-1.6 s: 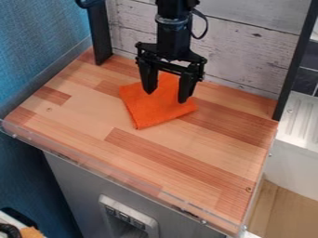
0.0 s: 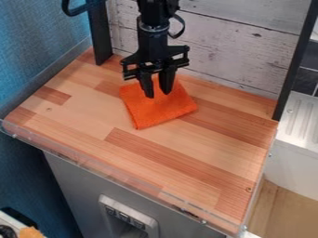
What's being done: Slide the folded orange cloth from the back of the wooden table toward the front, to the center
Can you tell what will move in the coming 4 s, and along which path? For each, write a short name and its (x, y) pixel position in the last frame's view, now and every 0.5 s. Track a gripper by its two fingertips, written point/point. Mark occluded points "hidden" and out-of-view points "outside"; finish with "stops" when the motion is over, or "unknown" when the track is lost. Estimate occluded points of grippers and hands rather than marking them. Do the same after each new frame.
folded orange cloth: (157, 100) (157, 100) (159, 102) (162, 111) (162, 126) (162, 129) stops
black robot gripper: (151, 97)/(166, 94) (158, 105)/(163, 104) (161, 112)/(167, 111) (161, 122)/(167, 122) (154, 133)/(164, 135) (153, 115)/(183, 123) (170, 94)/(208, 106) (188, 79)/(229, 92) (192, 80)/(234, 92)

